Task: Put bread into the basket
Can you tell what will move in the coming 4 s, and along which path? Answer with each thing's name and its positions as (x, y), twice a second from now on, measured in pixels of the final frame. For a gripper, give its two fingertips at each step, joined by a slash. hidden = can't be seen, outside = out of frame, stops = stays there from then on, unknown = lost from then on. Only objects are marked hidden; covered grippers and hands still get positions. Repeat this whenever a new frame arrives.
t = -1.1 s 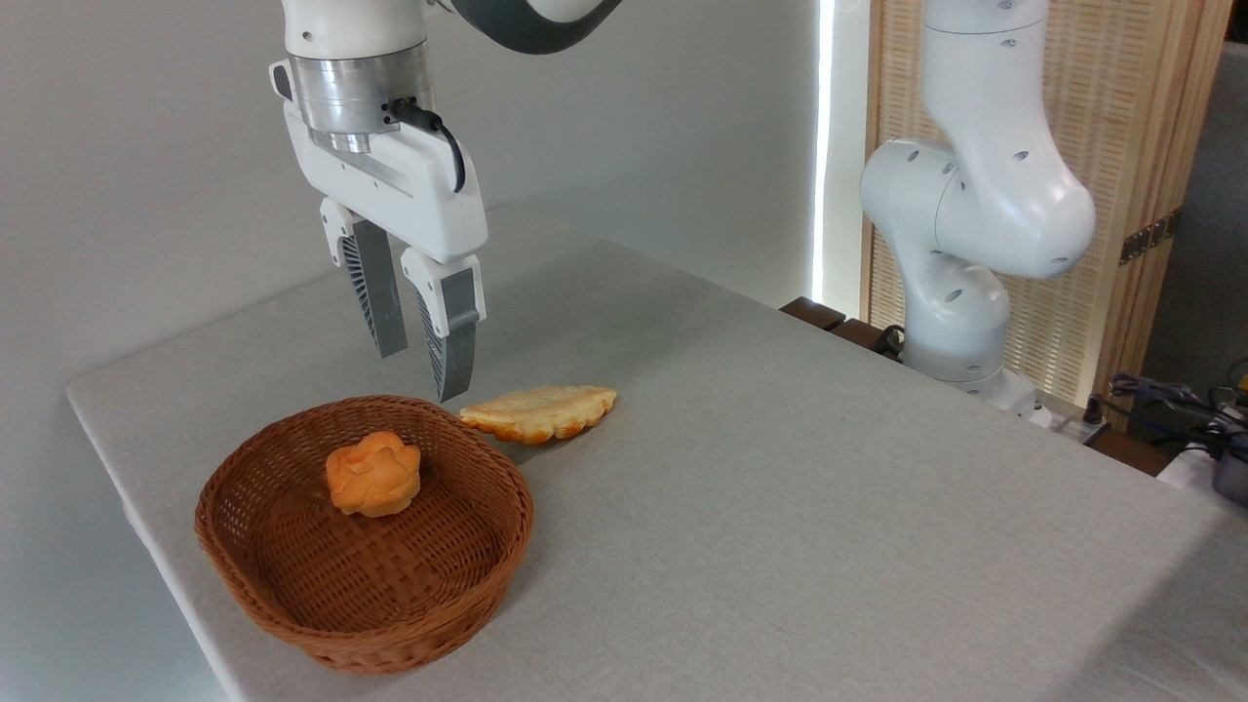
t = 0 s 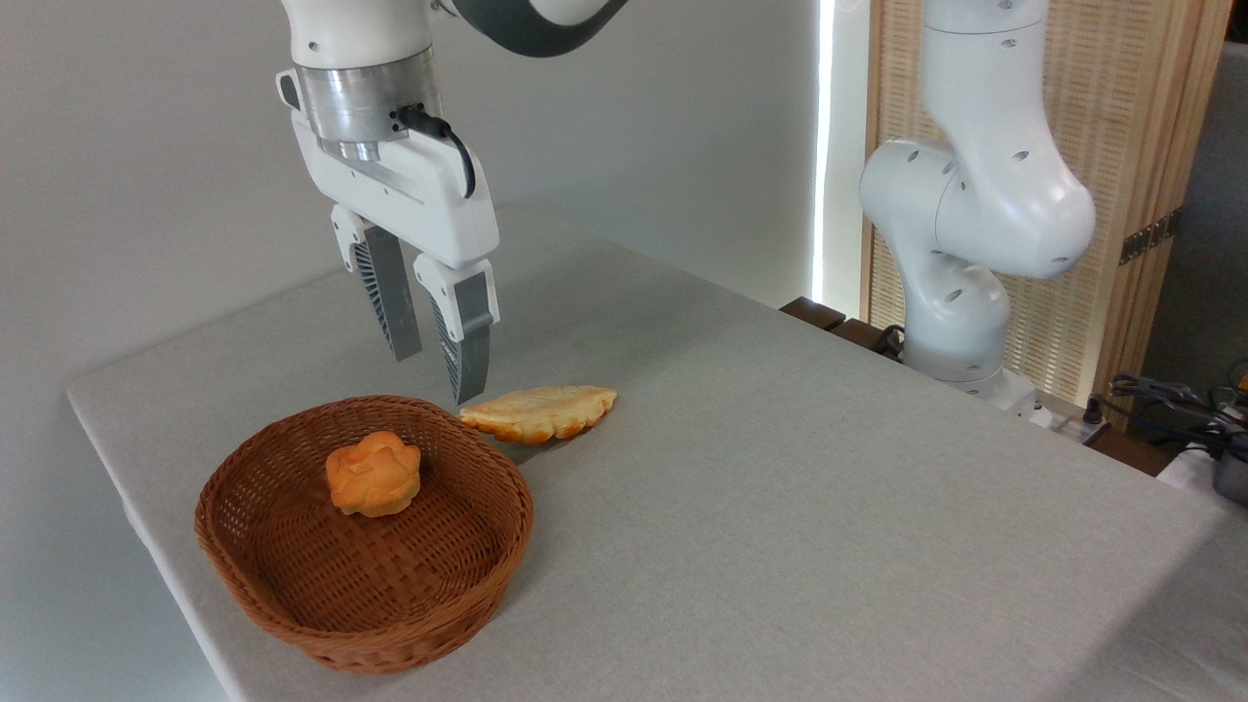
long golden pastry bread: (538, 413) (538, 413) (538, 413) (538, 413) (539, 413) (520, 399) (468, 365) (369, 413) (337, 499)
robot gripper: (408, 357)/(468, 400) (459, 375)/(507, 416) (484, 393)/(526, 431) (490, 405)/(530, 443) (496, 410)/(529, 443) (479, 394)/(504, 418) (429, 351)/(456, 376) (326, 392)/(361, 433) (312, 408)/(363, 460)

